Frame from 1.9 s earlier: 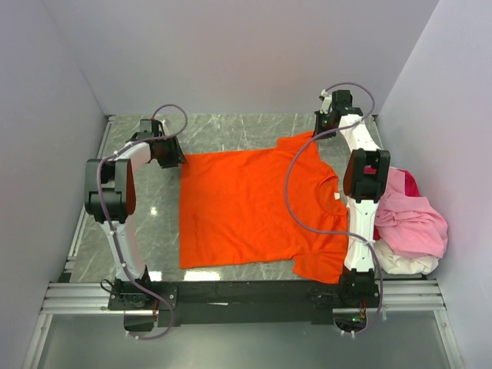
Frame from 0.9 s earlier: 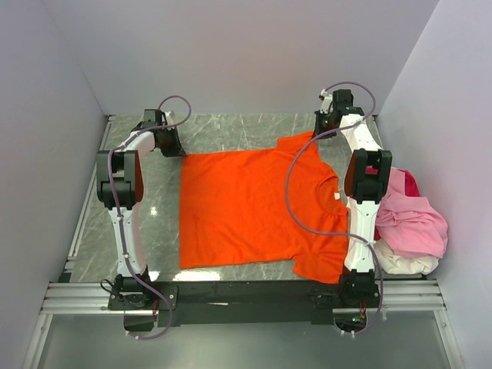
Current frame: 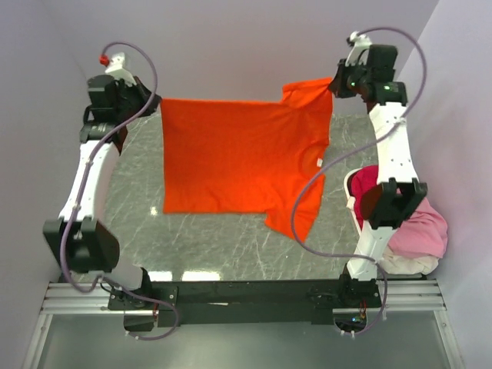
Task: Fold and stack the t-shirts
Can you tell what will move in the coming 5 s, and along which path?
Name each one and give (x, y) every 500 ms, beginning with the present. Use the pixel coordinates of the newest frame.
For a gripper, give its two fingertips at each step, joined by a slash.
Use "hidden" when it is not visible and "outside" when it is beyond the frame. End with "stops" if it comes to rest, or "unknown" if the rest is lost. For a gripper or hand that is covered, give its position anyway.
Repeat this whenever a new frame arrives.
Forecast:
orange t-shirt: (248, 155) (262, 128) (265, 153) (259, 185) (253, 189) (251, 184) (251, 187) (251, 191) (251, 196) stops
robot's left gripper: (160, 97)/(160, 97) (111, 66)/(111, 66) (101, 77)/(101, 77) (156, 133)/(156, 133) (166, 145)/(166, 145) (167, 138)/(167, 138) (164, 140)/(164, 140) (163, 147)/(163, 147) (165, 157)/(165, 157) (140, 161)/(162, 153) (154, 183)/(173, 178)
robot's right gripper: (329, 87)/(329, 87) (393, 40)/(393, 40) (409, 43)/(409, 43) (328, 98)/(328, 98) (305, 116)/(305, 116) (308, 116)/(308, 116) (310, 125)/(310, 125) (310, 140)/(310, 140) (312, 150)/(312, 150) (314, 171)/(330, 163) (306, 169)/(314, 162)

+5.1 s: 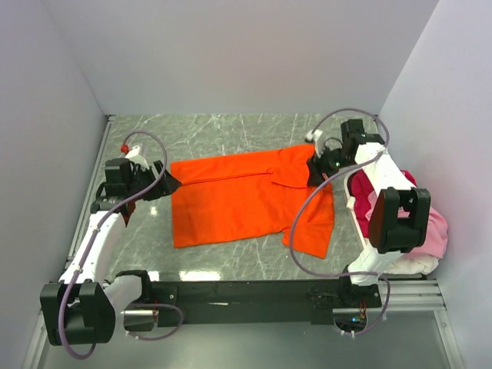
orange t-shirt: (252, 198) (252, 198) (252, 198) (252, 198) (252, 198) (252, 198) (252, 196) (251, 191) (251, 185) (249, 181) (248, 180)
robot's left gripper: (164, 188)/(180, 183) (191, 233)/(205, 222) (182, 250)/(191, 236) (181, 242)/(181, 242) (180, 238)/(180, 238) (181, 239)/(181, 239) (182, 238)/(182, 238) (182, 223)/(182, 223) (175, 208)/(175, 208) (177, 193)/(177, 193) (175, 192)/(175, 192)
robot's right gripper: (307, 185)/(313, 175) (312, 245)/(309, 228) (314, 245)/(312, 231) (318, 246)/(315, 234) (328, 255)/(322, 245) (322, 260)/(318, 254) (318, 251)/(318, 251) (313, 205)/(313, 205) (311, 180)/(311, 180) (305, 159)/(305, 159) (304, 154)/(304, 154)

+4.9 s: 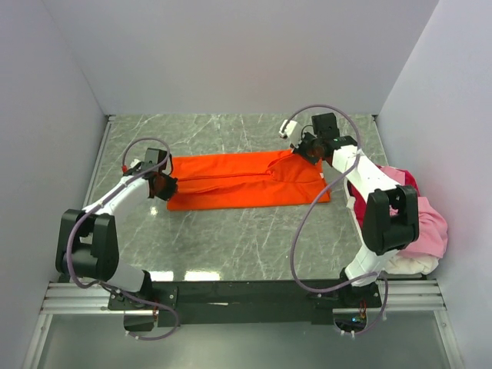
robot's left gripper: (175, 192)/(175, 192) (176, 191)/(176, 191) (175, 190)/(177, 187) (164, 179)/(176, 166) (181, 211)/(191, 202) (186, 207)/(194, 200) (181, 207)/(187, 201) (174, 189)/(186, 179) (130, 167)/(155, 159) (115, 181)/(143, 172) (113, 181)/(141, 171)
robot's right gripper: (304, 155)/(304, 155) (300, 147)/(300, 147) (300, 151)/(300, 151) (306, 158)/(313, 152) (320, 194)/(326, 189) (325, 195)/(330, 191) (333, 194)/(333, 194) (321, 192)/(326, 187) (240, 207)/(239, 196) (204, 211)/(204, 200) (205, 206)/(205, 206)

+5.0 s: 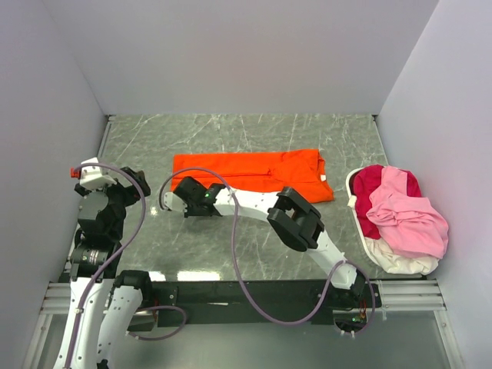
orange t-shirt: (250, 179) (243, 214) (242, 218) (242, 218) (237, 213) (225, 197) (217, 189) (215, 188) (215, 188) (225, 187) (244, 187)
robot's left gripper: (113, 181)/(141, 171) (134, 175)/(160, 170) (205, 161)/(219, 159) (242, 171)/(250, 171) (255, 173)/(258, 173) (242, 162)/(242, 162) (188, 146)/(199, 139) (149, 152)/(174, 147) (147, 178)/(172, 175) (148, 179)/(173, 176) (175, 178)/(196, 184)
robot's right gripper: (205, 206)/(205, 206) (224, 255)/(224, 255) (273, 208)/(273, 201) (288, 197)/(291, 190) (291, 195)/(294, 189) (292, 194)/(296, 188) (289, 193)/(293, 189) (260, 188)/(265, 188) (243, 197)/(248, 197) (247, 195)/(247, 195) (283, 187)/(283, 187)

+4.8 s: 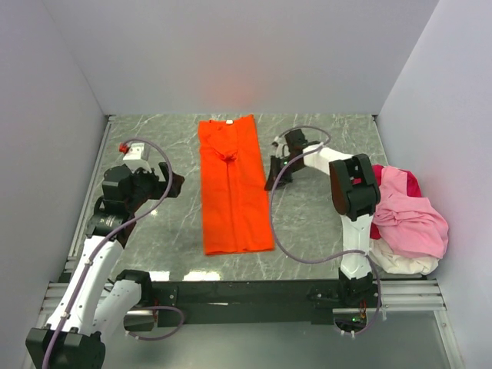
orange t-shirt: (234, 187) (256, 188) (256, 188) (256, 188) (256, 188) (255, 188) (254, 188) (253, 187) (251, 182) (246, 169) (245, 163)
robot's left gripper: (159, 177)/(183, 178) (204, 190)/(220, 203) (241, 230)/(251, 254) (245, 242)/(254, 266) (248, 242)/(254, 266) (252, 250)/(252, 251) (250, 250)/(250, 250) (248, 251)/(248, 251) (246, 244)/(246, 244) (233, 189)/(233, 189) (221, 163)/(221, 163)
robot's right gripper: (266, 189)/(266, 189) (290, 187)/(292, 187) (297, 182)/(298, 179) (294, 216)/(297, 191) (305, 234)/(300, 210) (308, 239)/(301, 218) (299, 250)/(291, 236) (292, 246)/(290, 241) (288, 231)/(288, 231) (271, 180)/(271, 180) (260, 153)/(260, 153)

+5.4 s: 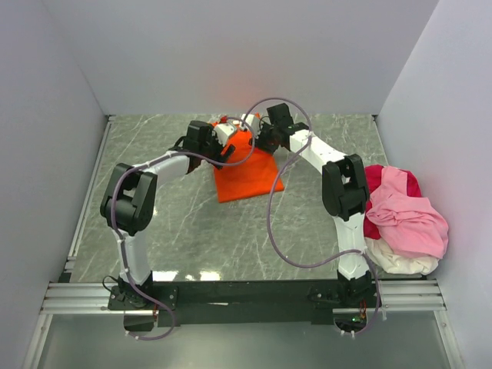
orange t-shirt: (244, 160) (244, 160) (244, 160) (244, 160) (244, 161) (256, 179) (259, 186) (259, 187) (253, 177) (251, 172) (251, 172)
robot's left gripper: (214, 146)/(228, 159) (199, 144)/(214, 162) (221, 189)/(224, 207) (223, 192)/(224, 197) (224, 200)/(224, 200) (243, 239)/(243, 239) (242, 237)/(242, 237) (231, 180)/(231, 180) (222, 162)/(222, 162) (205, 145)/(223, 153) (203, 161)/(218, 156)
robot's right gripper: (261, 149)/(265, 139) (278, 166)/(280, 150) (275, 194)/(270, 177) (274, 191)/(271, 181) (275, 193)/(275, 193) (295, 232)/(295, 232) (295, 221)/(295, 221) (278, 168)/(278, 168) (271, 153)/(271, 153) (270, 145)/(282, 132) (273, 160)/(282, 152)

